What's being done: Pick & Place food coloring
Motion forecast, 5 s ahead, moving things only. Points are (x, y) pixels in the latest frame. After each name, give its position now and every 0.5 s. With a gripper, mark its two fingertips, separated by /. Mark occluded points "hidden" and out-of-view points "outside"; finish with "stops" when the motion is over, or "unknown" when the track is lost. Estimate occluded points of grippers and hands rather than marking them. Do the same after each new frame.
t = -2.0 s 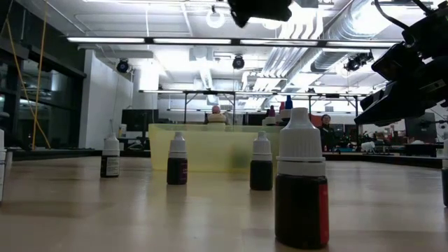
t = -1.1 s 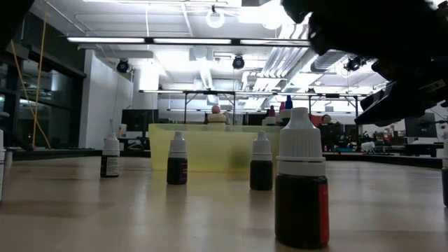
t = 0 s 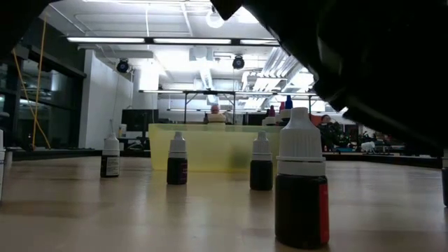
green-label food coloring bottle: hidden hidden hidden hidden hidden (424, 7) (365, 36) (279, 37) (229, 45) (202, 64) (212, 102)
left gripper: (447, 153)/(447, 161) (447, 168)/(447, 178) (447, 169)/(447, 177) (447, 170)/(447, 176) (447, 167)/(447, 171) outside (347, 24)/(359, 21) (275, 22)/(285, 19) (226, 35)/(234, 32) (199, 59)/(206, 57) (209, 99)/(215, 97)

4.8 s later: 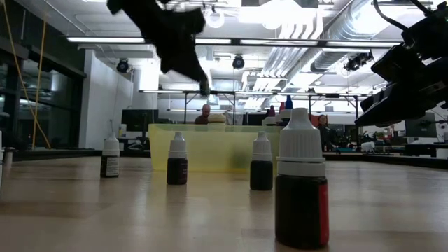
green-label food coloring bottle: (204, 83) (224, 130) hidden hidden hidden hidden hidden hidden hidden hidden hidden
left gripper: (201, 81)/(207, 78) (221, 127)/(227, 125) (225, 137)/(231, 136) (228, 146)/(236, 145) (229, 143)/(242, 143) (235, 120)/(248, 118) (216, 86)/(224, 77) (177, 58)/(178, 43) (163, 33)/(167, 13) (208, 21)/(216, 8) (259, 59)/(268, 46)

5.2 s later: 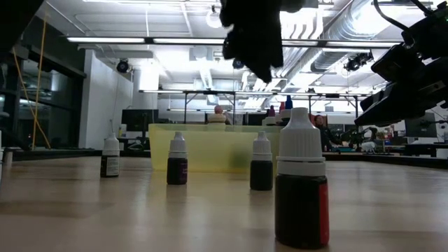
red-label food coloring bottle: hidden hidden hidden hidden hidden hidden hidden hidden (321, 78) (292, 30) (251, 13)
left gripper: (268, 83)/(281, 67) (271, 121)/(290, 111) (278, 134)/(300, 126) (283, 147)/(307, 141) (284, 157)/(308, 154) (287, 162)/(303, 160) (291, 152)/(302, 151) (294, 136)/(305, 133) (312, 74)/(323, 70) (306, 46)/(316, 40) outside

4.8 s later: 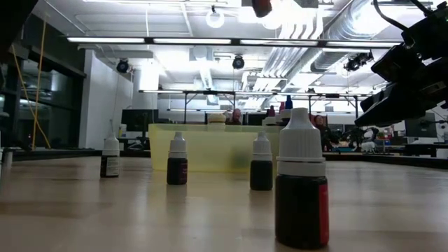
red-label food coloring bottle: (259, 1) (238, 31) (217, 61) (197, 92) (213, 118) hidden hidden hidden hidden hidden hidden
left gripper: outside outside outside (193, 88)/(198, 86) (209, 114)/(214, 112) (217, 129)/(223, 128) (221, 138)/(228, 137) (224, 146)/(233, 146) (225, 150)/(239, 150) (231, 138)/(245, 136) (228, 109)/(238, 105)

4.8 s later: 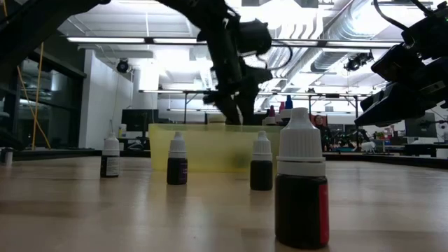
left gripper: (237, 128)/(249, 126) (214, 81)/(222, 74) (182, 46)/(187, 37) (109, 65)/(114, 60) (43, 77)/(51, 69) outside outside outside outside outside outside

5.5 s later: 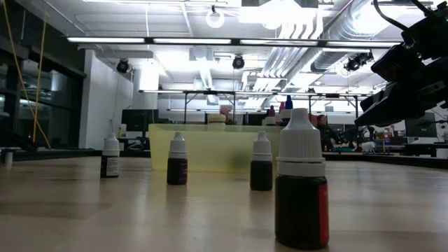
dark food coloring bottle: hidden hidden hidden (163, 24) (193, 82) (219, 113) hidden hidden hidden hidden hidden
left gripper: outside outside outside (157, 18)/(166, 15) (189, 78)/(196, 75) (218, 113)/(223, 111) (222, 134)/(227, 132) (227, 136)/(232, 135) (227, 135)/(233, 136) (227, 134)/(233, 136) (227, 131)/(232, 133)

